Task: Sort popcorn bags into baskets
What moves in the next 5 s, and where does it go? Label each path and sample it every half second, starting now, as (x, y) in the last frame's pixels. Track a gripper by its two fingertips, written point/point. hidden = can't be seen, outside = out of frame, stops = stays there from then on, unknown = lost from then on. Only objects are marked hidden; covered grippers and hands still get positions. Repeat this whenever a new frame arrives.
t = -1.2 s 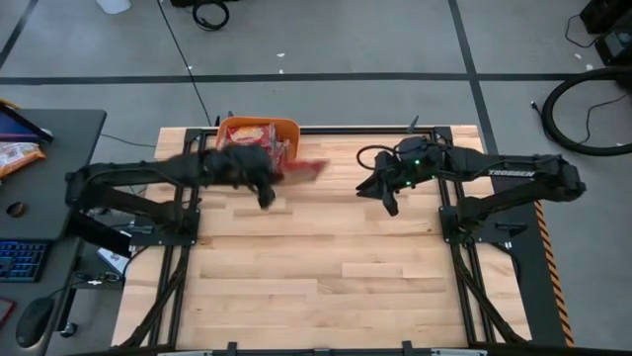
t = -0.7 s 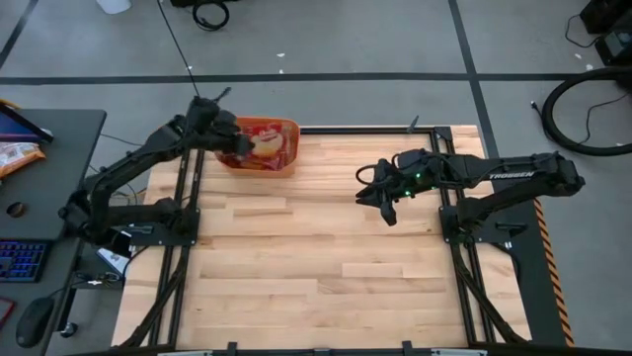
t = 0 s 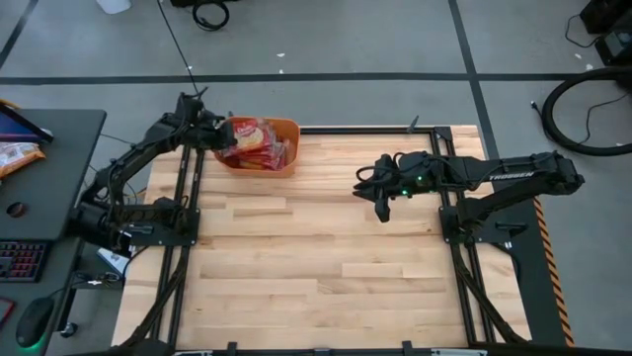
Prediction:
robot's left gripper: (236, 143)/(238, 142) (227, 132)/(234, 131) (239, 132)/(245, 132) (243, 126)/(247, 129) (247, 151)/(249, 153) (254, 169)/(256, 170) (257, 182)/(259, 183) (258, 186)/(260, 187) (256, 195)/(259, 197) (253, 202)/(257, 204) (253, 201)/(256, 203)
robot's right gripper: (353, 193)/(354, 188) (352, 192)/(354, 187) (353, 193)/(354, 188) (362, 195)/(363, 190) (371, 198)/(371, 194) (384, 197)/(384, 194) (392, 193)/(392, 190) stops

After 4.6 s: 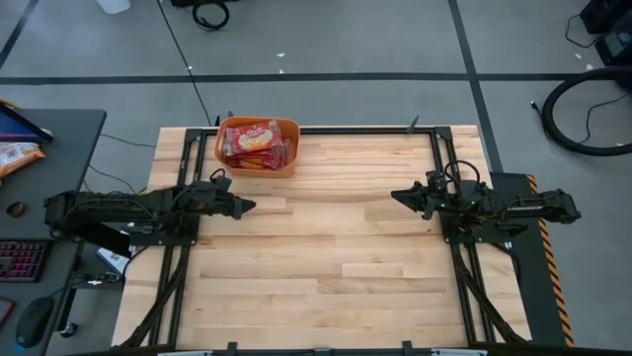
robot's left gripper: (253, 202)/(257, 204) (253, 199)/(255, 201) (251, 199)/(252, 201) (249, 196)/(249, 198) (247, 194)/(247, 196) stops

